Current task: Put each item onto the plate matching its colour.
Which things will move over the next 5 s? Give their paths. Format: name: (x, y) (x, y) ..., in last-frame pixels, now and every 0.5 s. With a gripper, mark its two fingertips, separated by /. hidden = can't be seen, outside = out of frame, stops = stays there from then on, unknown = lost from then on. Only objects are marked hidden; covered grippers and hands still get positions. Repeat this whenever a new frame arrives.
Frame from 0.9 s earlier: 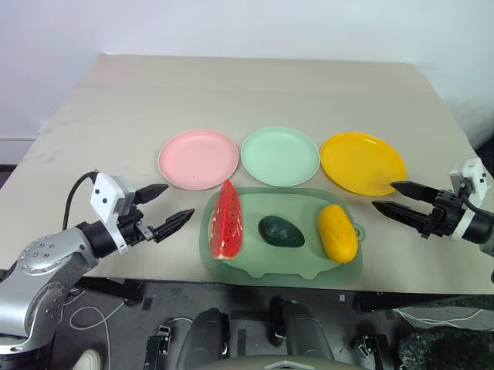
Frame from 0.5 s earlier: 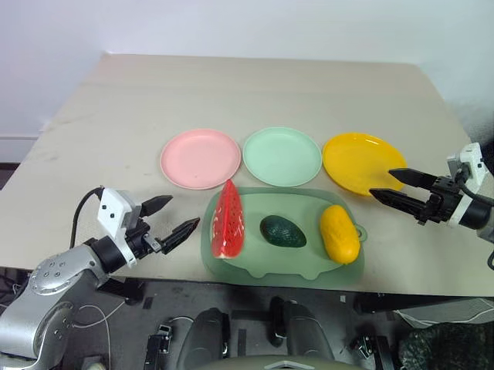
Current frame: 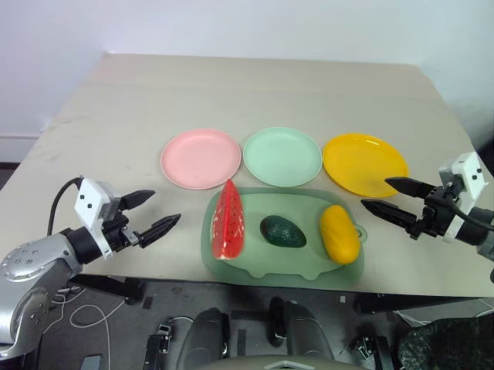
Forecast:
yellow mango: (339, 234) (339, 234) (339, 234) (343, 226) (387, 145) (377, 153) stops
dark green avocado: (282, 231) (282, 231) (282, 231) (282, 231) (282, 231) (282, 231) (282, 231) (282, 231) (282, 231) (282, 229) (282, 210)
left gripper: (155, 192)/(181, 214) (168, 193)/(191, 216) (170, 192)/(193, 215) (170, 189)/(194, 210) (170, 191)/(194, 212) (166, 190)/(192, 211) (164, 189)/(191, 210) (167, 183)/(193, 205) (166, 182)/(192, 203) (162, 184)/(189, 205) (160, 183)/(188, 205)
right gripper: (384, 180)/(360, 200) (364, 188)/(334, 203) (350, 214)/(321, 227) (349, 214)/(323, 234) (392, 134)/(364, 155) (379, 140)/(357, 161) (356, 152)/(337, 175) (301, 186)/(285, 215) (283, 203)/(269, 234) (279, 208)/(266, 238) (277, 190)/(265, 216)

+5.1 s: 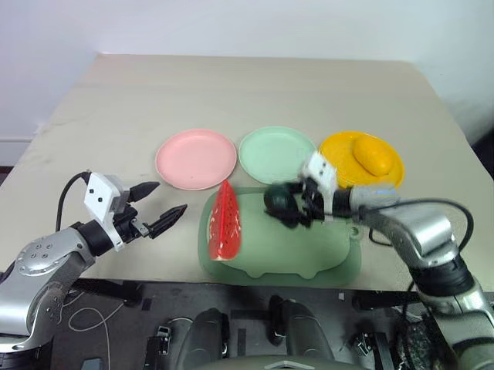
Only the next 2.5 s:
dark green avocado: (282, 205) (285, 159) (296, 160) (287, 162) (290, 163) (293, 164)
left gripper: (160, 183)/(188, 204) (160, 182)/(188, 203) (164, 177)/(198, 196) (201, 194)/(235, 210) (217, 203)/(242, 221) (225, 204)/(247, 223)
right gripper: (277, 186)/(265, 210) (287, 142)/(268, 161) (310, 105)/(286, 133) (310, 127)/(289, 160) (305, 160)/(289, 193) (303, 173)/(287, 207)

